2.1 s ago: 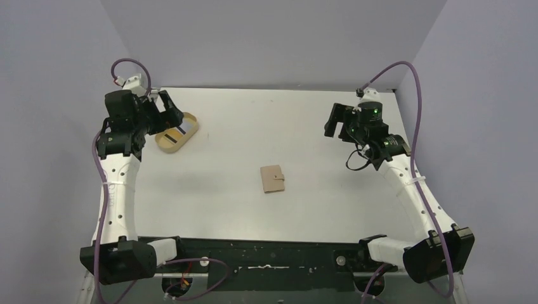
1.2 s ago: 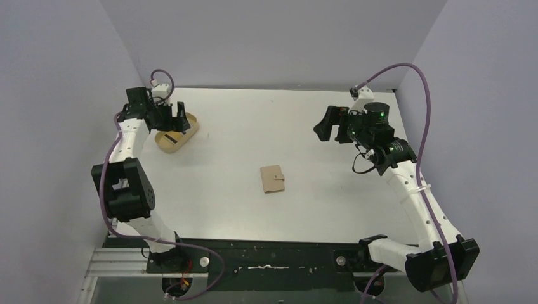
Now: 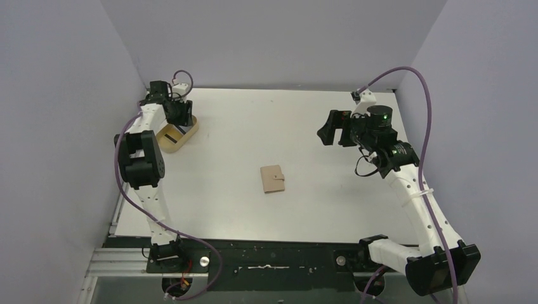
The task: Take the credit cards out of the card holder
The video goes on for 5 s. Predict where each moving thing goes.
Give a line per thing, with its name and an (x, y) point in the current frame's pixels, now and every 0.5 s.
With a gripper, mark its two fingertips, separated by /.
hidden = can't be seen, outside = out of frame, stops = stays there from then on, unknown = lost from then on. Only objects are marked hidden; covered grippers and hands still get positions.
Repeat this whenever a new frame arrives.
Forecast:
tan oval tray with cards: (177, 133) (178, 134) (181, 135) (184, 136) (202, 135) (235, 128) (253, 133) stops
robot's left gripper: (184, 121)/(191, 123) (189, 128)/(195, 129) (193, 131)/(196, 131) (198, 131)/(198, 131) (218, 132)/(218, 132) (253, 124)/(253, 124) (270, 135)/(270, 135) (271, 134)/(275, 140) (227, 63)/(248, 71) (213, 82)/(234, 83) (214, 106)/(236, 108)
robot's right gripper: (319, 132)/(342, 130) (319, 134)/(342, 133) (322, 134)/(345, 132) (323, 135)/(346, 133) (323, 135)/(346, 133) (322, 137)/(346, 134) (325, 141)/(348, 138) (326, 143)/(349, 140) (320, 147)/(343, 145) (282, 178)/(302, 167) (276, 176)/(286, 169)

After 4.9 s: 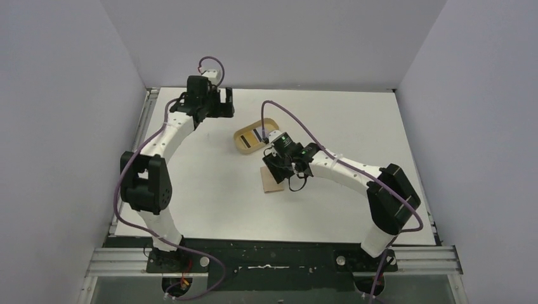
tan card holder with blue sleeves: (272, 179) (272, 179) (272, 179) (275, 177) (274, 173) (267, 169) (263, 163) (254, 161) (251, 160) (252, 157) (253, 153)
robot's left gripper: (212, 108)/(234, 109) (212, 119)/(235, 123) (223, 143)/(243, 144) (234, 180)/(253, 178) (252, 172)/(267, 166) (264, 159)/(267, 157) (261, 151)/(261, 151) (248, 150)/(248, 149) (248, 148)/(248, 148) (248, 145)/(249, 144) (249, 141)/(249, 141)
robot's right gripper: (277, 177)/(287, 169) (274, 178)/(281, 173) (273, 177)/(277, 174) (276, 176)/(276, 176) (273, 166)/(273, 166) (270, 164)/(270, 164) (274, 155)/(274, 155) (283, 146)/(295, 146) (270, 156)/(282, 158) (265, 154)/(271, 156) (262, 152)/(266, 154)

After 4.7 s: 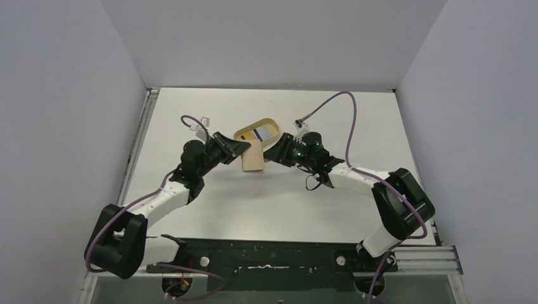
tan card holder with blue sleeves: (253, 155) (253, 151) (251, 152) (254, 161) (267, 180) (281, 180) (292, 172) (304, 167) (309, 166) (308, 166) (306, 163)
robot's left gripper: (249, 143)/(249, 143) (249, 139)/(249, 139) (250, 138)/(250, 138) (253, 147)/(257, 137) (262, 171)/(267, 160) (269, 172)/(274, 163) (268, 161)/(275, 158) (268, 167)/(280, 167) (267, 169)/(281, 170) stops
robot's right gripper: (262, 155)/(267, 156) (261, 152)/(265, 153) (260, 150)/(261, 150) (259, 154)/(259, 154) (272, 168)/(272, 168) (289, 166)/(289, 166) (298, 149)/(299, 149) (326, 161)/(326, 161) (326, 153)/(336, 168) (308, 157)/(321, 165) (315, 171)/(315, 171)

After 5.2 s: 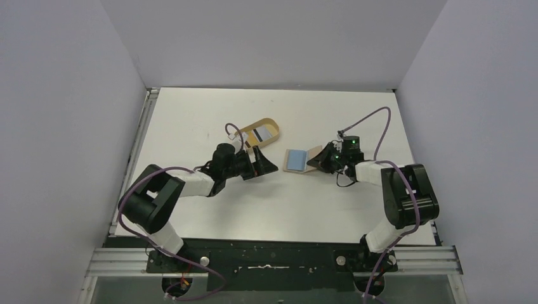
tan card holder with blue sleeves: (303, 160) (297, 137) (288, 126) (275, 133) (273, 133) (271, 133) (271, 133) (271, 134) (271, 134) (271, 135) (268, 143)
robot's left gripper: (264, 172)/(277, 168) (263, 162)/(272, 153) (262, 146)/(261, 133) (264, 140)/(254, 125) (253, 134)/(244, 123) (248, 131)/(246, 128) (246, 132)/(245, 130) (246, 133)/(245, 131) (250, 132)/(249, 129) (248, 132)/(248, 132) (246, 136)/(246, 136)
robot's right gripper: (308, 163)/(308, 164) (300, 137)/(300, 137) (289, 126)/(289, 126) (277, 135)/(277, 135) (278, 137)/(278, 137) (278, 137)/(278, 137) (278, 138)/(278, 138) (278, 138)/(278, 138) (278, 138)/(278, 138) (278, 139)/(278, 139) (277, 143)/(281, 149)

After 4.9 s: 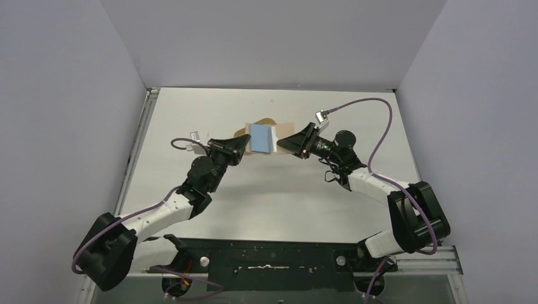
tan card holder with blue sleeves: (270, 139) (260, 169) (259, 181) (259, 185) (257, 186) (257, 186) (257, 186) (257, 187) (256, 190) (254, 187) (254, 186)
robot's left gripper: (248, 134)/(248, 134) (243, 156)/(243, 156) (247, 169)/(247, 169) (246, 170)/(246, 170) (243, 174)/(243, 174) stops
robot's right gripper: (278, 142)/(279, 144) (282, 152)/(298, 158) (263, 169)/(282, 173) (245, 167)/(264, 169) (245, 171)/(264, 173) (248, 174)/(267, 177) (245, 172)/(263, 175) (244, 173)/(262, 175) (244, 177)/(264, 175) (260, 187)/(281, 182) (263, 176)/(285, 170)

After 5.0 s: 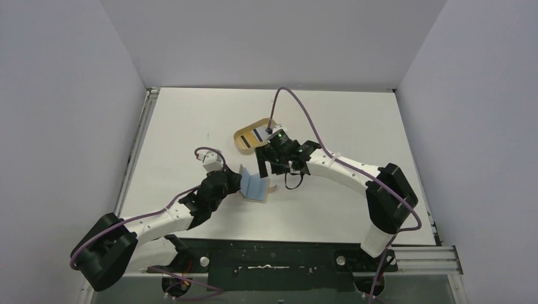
robot's right gripper: (261, 174)/(283, 168) (249, 172)/(271, 167) (242, 172)/(263, 167) (244, 178)/(265, 172) (254, 186)/(274, 176) (250, 181)/(269, 172) (245, 190)/(259, 184) (242, 190)/(256, 184) (242, 190)/(256, 184) (241, 190)/(257, 184) (244, 176)/(262, 170)

